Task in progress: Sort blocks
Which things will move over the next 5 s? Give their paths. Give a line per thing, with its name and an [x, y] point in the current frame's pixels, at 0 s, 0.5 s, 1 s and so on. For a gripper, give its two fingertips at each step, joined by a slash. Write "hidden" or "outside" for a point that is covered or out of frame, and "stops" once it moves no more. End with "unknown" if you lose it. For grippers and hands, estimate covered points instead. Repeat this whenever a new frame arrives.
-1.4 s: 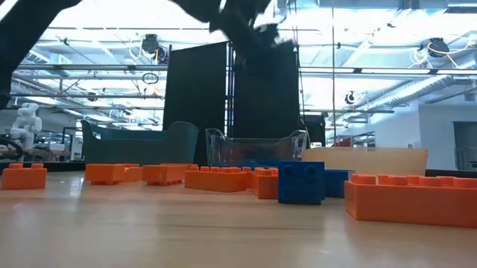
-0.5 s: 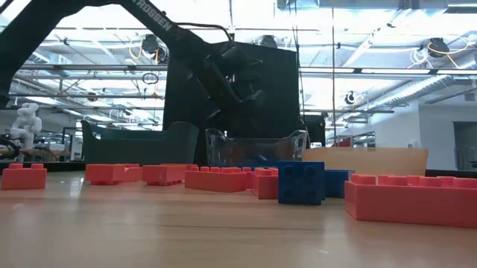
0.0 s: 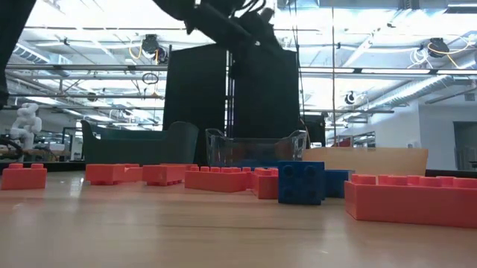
small blue block: [274, 167] [274, 167] [274, 167] [275, 168] [285, 150] [289, 119] [256, 98] [255, 130] [254, 156] [254, 160] [255, 163]
robot's left gripper: [275, 80]/[289, 63] [271, 128]/[300, 121] [275, 163]/[306, 160] [264, 191]/[293, 187] [286, 178]/[299, 175] [294, 109]/[306, 103] [243, 109]/[252, 107] [234, 129]/[243, 128] [240, 125]/[256, 123] [283, 89]/[296, 77] [287, 133]/[307, 134]

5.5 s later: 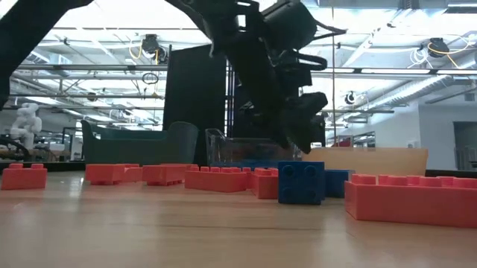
small blue block: [261, 169] [261, 169] [261, 169] [261, 169] [261, 169] [264, 170] hidden [263, 109] [246, 128] [240, 132] [245, 141]
robot's left gripper: [287, 147]/[308, 151] [280, 131]/[298, 122] [268, 154]/[287, 151] [265, 165]/[285, 162] [271, 182]/[293, 177] [270, 184]/[281, 181] [301, 131]/[311, 125] [268, 112]/[276, 108] [234, 135]/[244, 133] [236, 134]/[245, 133] [244, 134]/[251, 132]

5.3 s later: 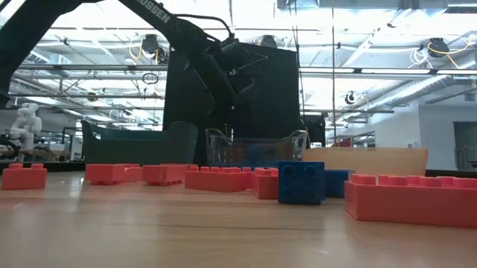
blue block: hidden hidden hidden hidden hidden hidden [259, 118] [252, 83] [250, 111] [248, 139] [246, 162]
long red block: [216, 179] [216, 179] [216, 179] [214, 180] [209, 180] [205, 181] stops
robot's left gripper: [245, 134]/[255, 131] [258, 108]/[268, 94] [287, 125]/[287, 122] [276, 182]/[272, 186] [263, 189]/[260, 192] [265, 181]/[264, 182] [276, 106]/[278, 106] [251, 99]/[258, 99] [240, 134]/[247, 134] [243, 133]/[254, 130] [290, 80]/[294, 65]

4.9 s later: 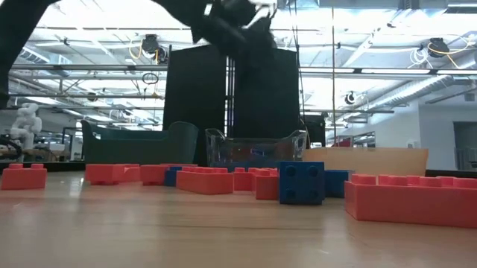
small blue block: [176, 176] [176, 176] [176, 176] [176, 176] [176, 176] hidden hidden hidden [229, 125] [227, 134] [220, 164]
robot's left gripper: [280, 88]/[286, 75] [304, 96]/[308, 83] [211, 133]/[198, 124] [200, 159]/[186, 157] [178, 178]/[160, 178] [185, 180]/[177, 182] [207, 167]/[205, 168] [258, 104]/[263, 102] [236, 104]/[242, 104] [226, 124]/[236, 125] [257, 105]/[269, 94]

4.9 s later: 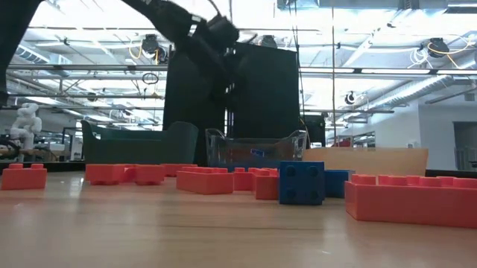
blue square block: [301, 182] [301, 182] [301, 182] [301, 182] [306, 186] stops
long blue block: [332, 183] [332, 183] [332, 183] [332, 183] [333, 182] [335, 153] [317, 98] [272, 93] [239, 123] [236, 141] [234, 159]
robot's left gripper: [245, 116]/[256, 109] [293, 83]/[307, 66] [351, 104]/[381, 82] [327, 152]/[369, 142] [311, 208]/[357, 212] [322, 189]/[342, 191] [318, 82]/[330, 78] [277, 98]/[286, 95] [239, 127]/[246, 126] [233, 141]/[240, 141] [232, 141]/[242, 140]

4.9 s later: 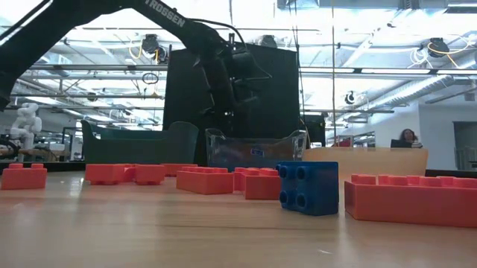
blue block: [297, 180] [297, 180] [297, 180] [297, 180] [297, 180] [297, 180] [299, 180] [306, 180] [318, 130] [332, 6] [299, 68]
small red block: [263, 185] [263, 185] [263, 185] [263, 185] [263, 185] [263, 185] [257, 184] [243, 184] [238, 183] stops
robot's left gripper: [231, 141]/[242, 141] [252, 123]/[262, 118] [305, 46]/[312, 30] [325, 17]/outside [293, 100]/[280, 89] [317, 105]/[296, 103] [318, 142]/[292, 142] [299, 196]/[280, 200] [332, 149]/[328, 149] [375, 22]/[380, 17] [292, 81]/[297, 80]

